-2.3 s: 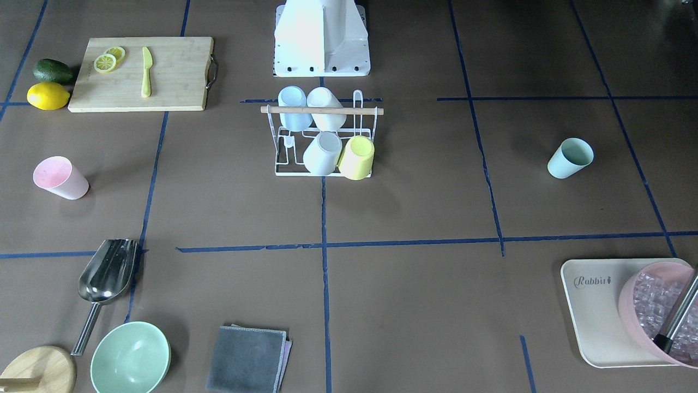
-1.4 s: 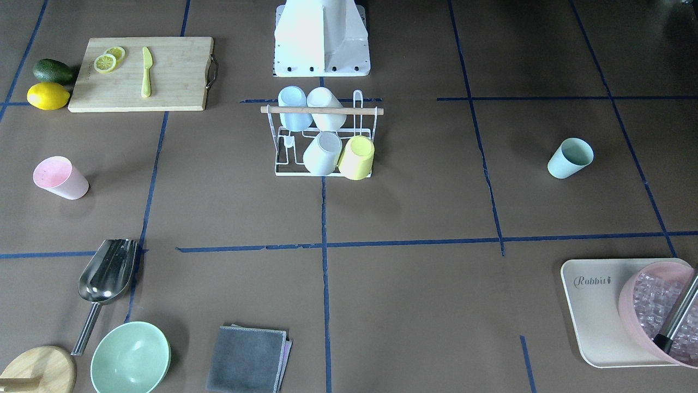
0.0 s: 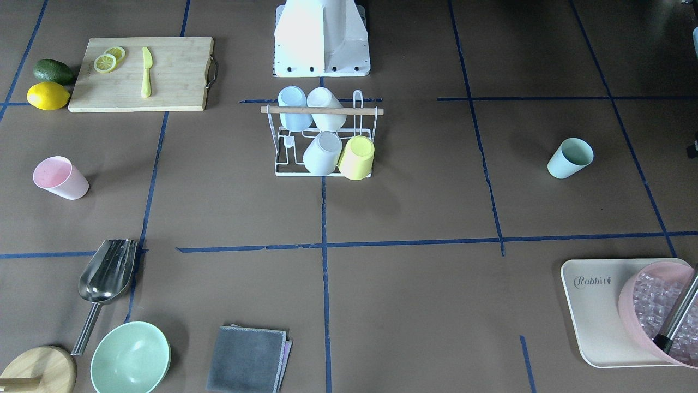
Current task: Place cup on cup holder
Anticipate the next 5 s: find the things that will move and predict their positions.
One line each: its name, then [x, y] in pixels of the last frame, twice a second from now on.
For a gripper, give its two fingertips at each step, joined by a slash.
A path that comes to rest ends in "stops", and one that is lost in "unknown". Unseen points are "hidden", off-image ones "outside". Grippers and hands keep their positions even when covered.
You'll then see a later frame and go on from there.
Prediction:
pink cup: [61, 178] [61, 178] [61, 178] [61, 178] [61, 178] [61, 178] [61, 178] [61, 178] [58, 181] [52, 188] [45, 195]
robot's left gripper: outside/[685, 153] [666, 175]/[622, 167] [627, 189]/[586, 181] [618, 197]/[579, 191] [611, 190]/[573, 185] [603, 181]/[566, 177] [592, 174]/[555, 170] [576, 164]/[541, 161] [574, 159]/[539, 157] [574, 157]/[540, 155] [571, 150]/[545, 148]
robot's right gripper: outside [22, 210]/outside [63, 203]/[21, 200] [82, 193]/[41, 191] [84, 187]/[45, 186] [86, 185]/[46, 184] [87, 185]/[47, 184] [84, 184]/[52, 183] [84, 184]/[55, 183] [71, 194]/[39, 195] [70, 203]/[34, 211]

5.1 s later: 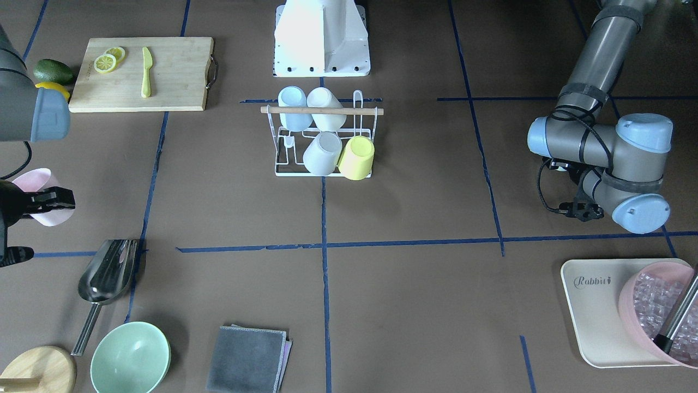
pink cup: [44, 196] [40, 194] [48, 204] [59, 217] [80, 224] [126, 210] [186, 171] [246, 132] [270, 124] [277, 132] [284, 135]
mint green cup: hidden [568, 153] [555, 169] [540, 187] [527, 192] [510, 166] [461, 125] [412, 84] [389, 63] [378, 53] [369, 52]
robot's left gripper: [570, 148]/[546, 147] [571, 147]/[547, 144] [573, 176]/[548, 166] [544, 212]/[520, 191] [530, 208]/[508, 182] [519, 193]/[496, 165] [467, 153]/[442, 127] [407, 107]/[385, 82] [375, 65]/[358, 40] [369, 53]/[353, 30] [366, 68]/[349, 49]
robot's right gripper: [70, 204]/[35, 213] [65, 200]/[27, 214] [63, 198]/[24, 214] [81, 215]/[44, 236] [104, 221]/[70, 247] [154, 206]/[123, 237] [217, 159]/[192, 194] [282, 118]/[261, 155] [289, 93]/[268, 131] [288, 121]/[266, 154] [308, 121]/[289, 150]

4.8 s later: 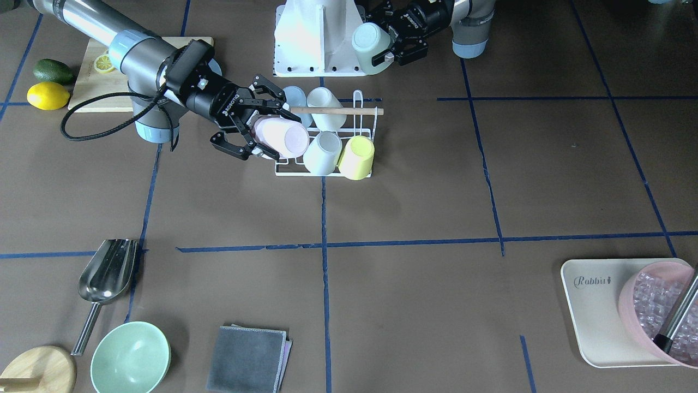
pink cup: [280, 136] [289, 133] [298, 130] [296, 133] [294, 134] [292, 132] [290, 131] [295, 127] [296, 130] [290, 145] [287, 154]
mint green cup: [372, 47] [365, 59] [358, 70] [360, 80] [361, 89] [362, 97] [362, 105] stops
robot's left gripper: [369, 62]/[353, 42] [360, 74]/[344, 55] [356, 85]/[339, 66] [360, 96]/[343, 78] [357, 105]/[341, 87] [359, 107]/[342, 89] [368, 106]/[343, 80] [370, 99]/[344, 70] [388, 91]/[356, 59] [423, 132]/[384, 107] [461, 189]/[419, 163]
robot's right gripper: [301, 125]/[281, 156] [316, 112]/[300, 141] [317, 121]/[301, 148] [314, 125]/[299, 153] [314, 123]/[299, 150] [317, 117]/[302, 144] [308, 121]/[292, 149] [316, 116]/[301, 144] [315, 114]/[301, 141] [310, 116]/[294, 146] [308, 112]/[287, 150]

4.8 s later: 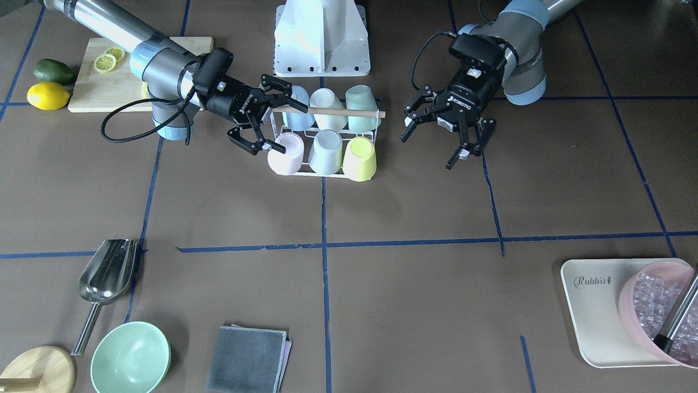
robot's left gripper: [445, 168]/[403, 143] [498, 211]/[455, 186] [549, 198]/[504, 179] [592, 168]/[546, 153] [668, 140]/[624, 133] outside/[683, 123] outside/[695, 122] outside/[696, 122] outside/[697, 123] outside outside
robot's right gripper: [308, 112]/[288, 149] [306, 116]/[283, 155] [293, 159]/[263, 201] [272, 216]/[230, 253] [221, 257]/[170, 284] [185, 245]/[135, 264] [155, 222]/[107, 235] [84, 208]/[37, 214] [11, 192]/outside outside outside

